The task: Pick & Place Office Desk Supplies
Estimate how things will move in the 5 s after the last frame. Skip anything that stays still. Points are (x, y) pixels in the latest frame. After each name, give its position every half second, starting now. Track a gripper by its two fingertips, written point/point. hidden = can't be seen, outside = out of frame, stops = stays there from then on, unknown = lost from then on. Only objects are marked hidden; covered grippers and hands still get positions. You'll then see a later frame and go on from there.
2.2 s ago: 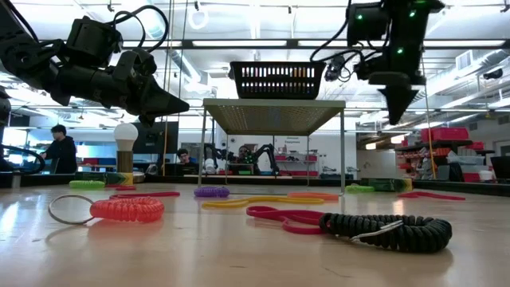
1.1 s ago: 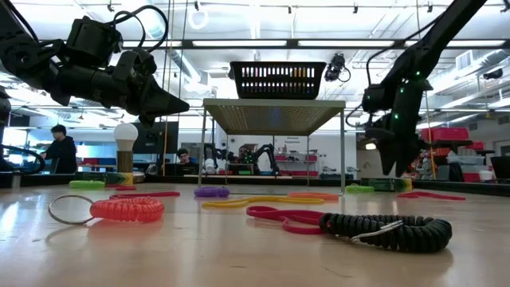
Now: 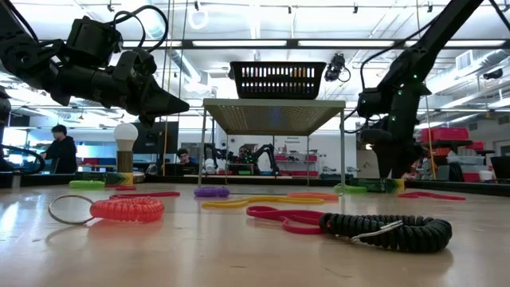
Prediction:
yellow and green Crayola crayon box: (377, 185) (380, 177) (382, 169) (385, 157) (388, 146) (382, 147) (372, 157) (368, 159) (365, 159) stops
robot's right gripper: (383, 182)/(394, 185) (386, 181)/(386, 181) (388, 152)/(388, 152) (390, 129)/(390, 129) (396, 115)/(396, 115) (394, 116)/(394, 116) (374, 128)/(374, 128) (374, 127)/(374, 127) (370, 130)/(370, 130) (374, 132)/(373, 131) (380, 138)/(370, 124)

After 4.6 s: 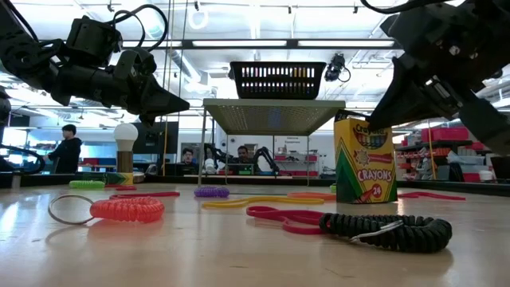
robot's right gripper: (375, 133)/(373, 130) (382, 141)/(370, 125) (389, 149)/(370, 122) (392, 149)/(371, 120) (390, 144)/(371, 114) (387, 105)/(371, 80) (369, 83)/(368, 83) (376, 95)/(366, 99) (375, 96)/(351, 104) (390, 115)/(364, 118) (393, 119)/(367, 122)

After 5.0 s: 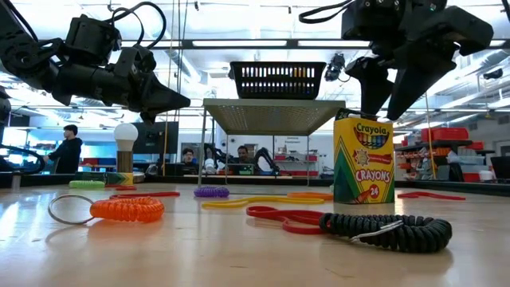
yellow and green Crayola crayon box: (363, 159) (363, 159) (366, 158) (369, 156) (379, 150) (394, 146) (402, 158) (403, 158) (407, 159) (401, 158) (397, 157)
robot's right gripper: (393, 119)/(367, 122) (390, 116)/(365, 119) (397, 137)/(368, 136) (390, 136)/(373, 137) (382, 117)/(382, 122) (407, 109)/(418, 114) (408, 128)/(421, 132) (407, 128)/(421, 132) (409, 130)/(434, 136) (391, 126)/(419, 135) (384, 127)/(415, 137)

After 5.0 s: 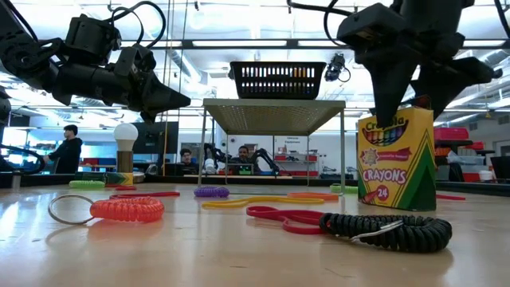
yellow and green Crayola crayon box: (397, 157) (397, 157) (397, 157) (397, 157) (397, 157) (397, 157) (397, 157) (397, 157) (397, 157) (397, 157) (378, 144)
robot's right gripper: (384, 127)/(415, 137) (377, 128)/(409, 138) (376, 120)/(406, 130) (373, 95)/(401, 108) (365, 66)/(395, 84) (352, 52)/(379, 67) (369, 55)/(397, 65) (366, 58)/(392, 67) (384, 99)/(409, 104) (384, 124)/(412, 128) (366, 103)/(381, 108)

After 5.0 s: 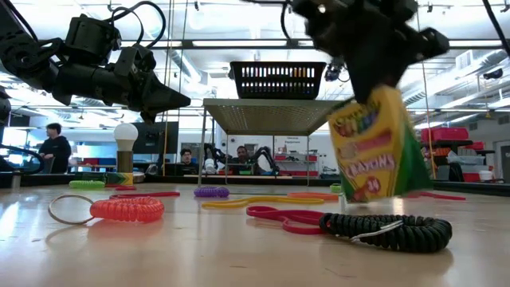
yellow and green Crayola crayon box: (378, 144) (274, 30) (278, 46) (281, 62) (282, 73) (281, 77) (280, 81) stops
robot's right gripper: (366, 103)/(381, 108) outside/(296, 3) (263, 2)/(271, 9) (278, 45)/(285, 49) (276, 67)/(283, 70) (276, 71)/(284, 74) (274, 70)/(286, 74) (276, 37)/(289, 44) (307, 38)/(307, 39) (336, 61)/(336, 61) (338, 69)/(338, 69)

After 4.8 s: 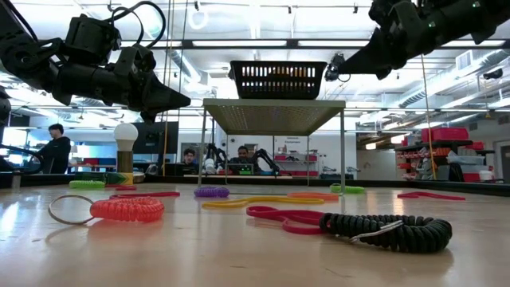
red rubber band: (145, 195) (145, 195) (145, 195) (145, 195) (145, 195) (145, 195) (145, 195) (145, 195) (145, 195) (145, 195) (151, 169)
robot's left gripper: (189, 102)/(189, 102) (189, 102)/(189, 102) (189, 102)/(189, 102) (189, 102)/(189, 102) (190, 98)/(190, 97) (191, 92)/(190, 92) (191, 85)/(191, 85) (166, 130)/(165, 128) (118, 188)/(103, 187) (115, 209)/(100, 212) (136, 153)/(136, 153)
robot's right gripper: (339, 70)/(339, 70) (338, 69)/(338, 69) (336, 64)/(336, 65) (354, 91)/(353, 91) (373, 80)/(373, 80) (371, 82)/(371, 82) (369, 85)/(369, 86) (368, 85)/(368, 85) (370, 84)/(370, 84) stops

